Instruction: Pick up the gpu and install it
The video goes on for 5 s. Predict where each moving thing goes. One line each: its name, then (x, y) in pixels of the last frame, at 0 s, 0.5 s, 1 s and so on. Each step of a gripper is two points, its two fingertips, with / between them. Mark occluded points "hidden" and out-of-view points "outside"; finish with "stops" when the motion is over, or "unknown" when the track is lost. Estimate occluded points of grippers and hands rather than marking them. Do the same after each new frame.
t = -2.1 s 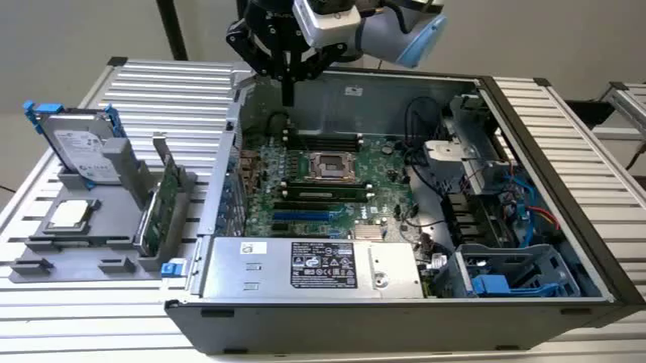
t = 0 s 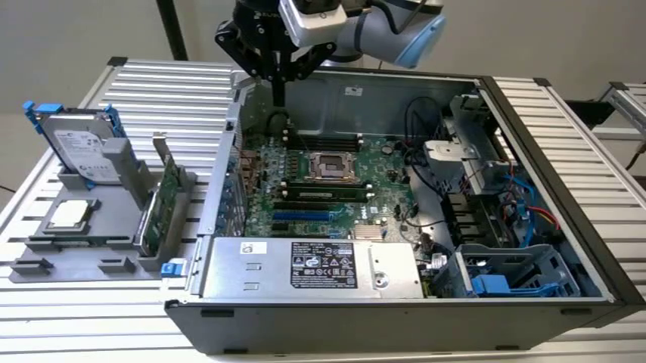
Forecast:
gripper: (284, 101)/(284, 101) (280, 101)/(280, 101) (276, 101)/(276, 101) (271, 101)/(271, 101) (267, 102)/(267, 102) (263, 102)/(263, 102) (258, 102)/(258, 102) (253, 103)/(253, 103) (249, 103)/(249, 103) (244, 103)/(244, 103) (239, 104)/(239, 104)

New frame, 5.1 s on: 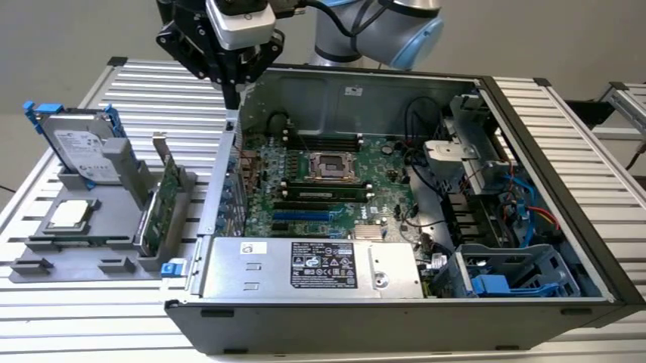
gripper: (238, 104)/(238, 104) (233, 104)/(233, 104) (228, 104)/(228, 104) (223, 104)/(223, 104) (218, 105)/(218, 105) (213, 105)/(213, 105) (208, 105)/(208, 105) (203, 105)/(203, 105) (199, 105)/(199, 105) (194, 106)/(194, 106) (190, 106)/(190, 106)

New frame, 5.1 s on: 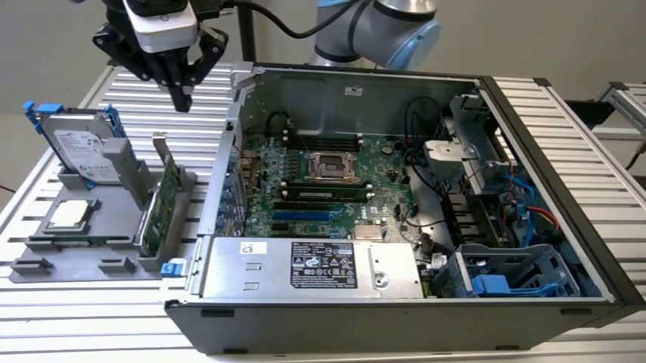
gripper: (189, 106)/(189, 106) (184, 106)/(184, 106) (180, 106)/(180, 106) (175, 106)/(175, 106) (170, 107)/(170, 107) (166, 107)/(166, 107) (161, 107)/(161, 107) (157, 107)/(157, 107) (152, 107)/(152, 107) (147, 108)/(147, 108) (142, 108)/(142, 108)

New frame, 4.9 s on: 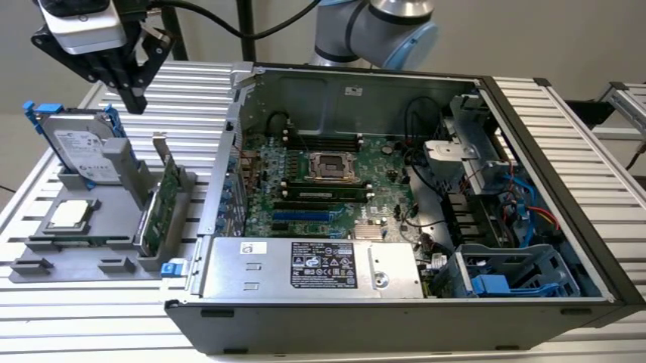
gripper: (143, 108)/(143, 108) (137, 108)/(137, 108) (132, 108)/(132, 108) (128, 108)/(128, 108) (127, 108)/(127, 108) (127, 109)/(127, 109) (126, 110)/(126, 110) (125, 111)/(125, 111) (125, 113)/(125, 113) (123, 115)/(123, 115) (121, 119)/(121, 119)

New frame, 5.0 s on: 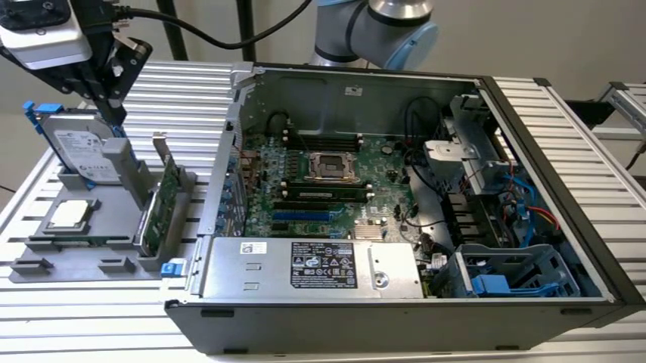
gripper: (121, 119)/(121, 119) (119, 122)/(119, 122) (117, 126)/(117, 126) (115, 130)/(115, 130) (113, 134)/(113, 134) (111, 138)/(111, 138) (109, 142)/(109, 142) (107, 146)/(107, 146) (104, 148)/(104, 148) stops

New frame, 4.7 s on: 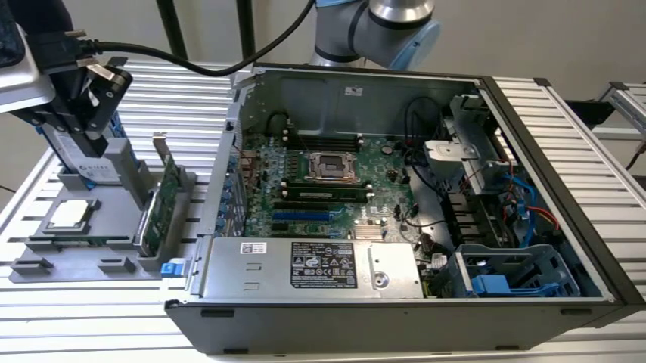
gripper: (101, 150)/(101, 150) (100, 151)/(100, 151) (100, 151)/(100, 151) (100, 151)/(100, 151) (138, 144)/(50, 140) (138, 144)/(50, 140) (138, 145)/(51, 140) (139, 148)/(53, 143) stops

